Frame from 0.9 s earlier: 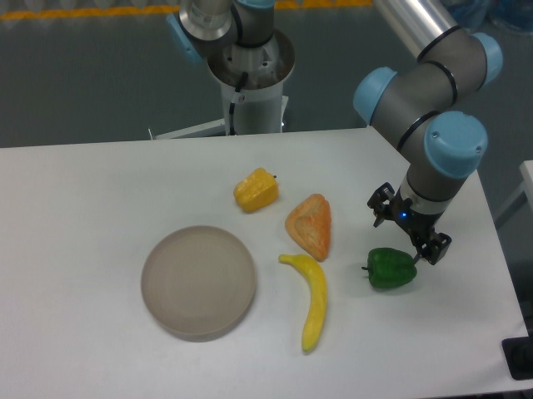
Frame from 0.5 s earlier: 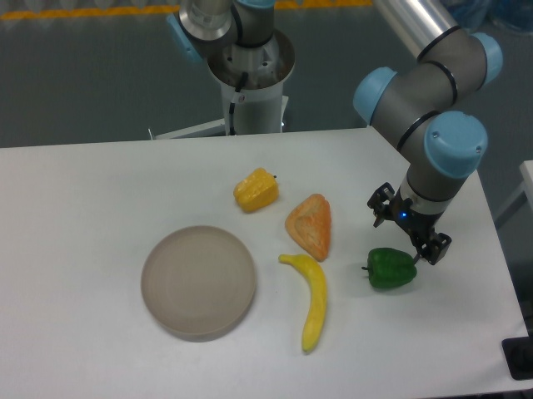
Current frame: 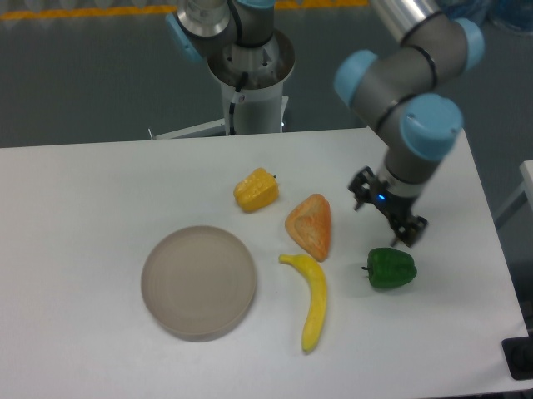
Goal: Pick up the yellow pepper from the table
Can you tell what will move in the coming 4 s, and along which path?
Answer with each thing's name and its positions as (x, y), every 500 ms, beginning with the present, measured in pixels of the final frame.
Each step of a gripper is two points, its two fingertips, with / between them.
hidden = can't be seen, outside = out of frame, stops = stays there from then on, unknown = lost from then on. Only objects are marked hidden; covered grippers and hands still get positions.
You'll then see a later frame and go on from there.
yellow bell pepper: (256, 190) (256, 190) (256, 190) (256, 190) (254, 192) (257, 196) (290, 201) (343, 214) (364, 234)
gripper: (393, 240)/(359, 208) (329, 200)/(299, 169) (284, 200)/(256, 171) (271, 200)/(243, 172) (269, 199)/(241, 172) (260, 196)/(251, 187) (297, 200)/(286, 191) (355, 220)/(342, 211) (374, 239)/(364, 229)

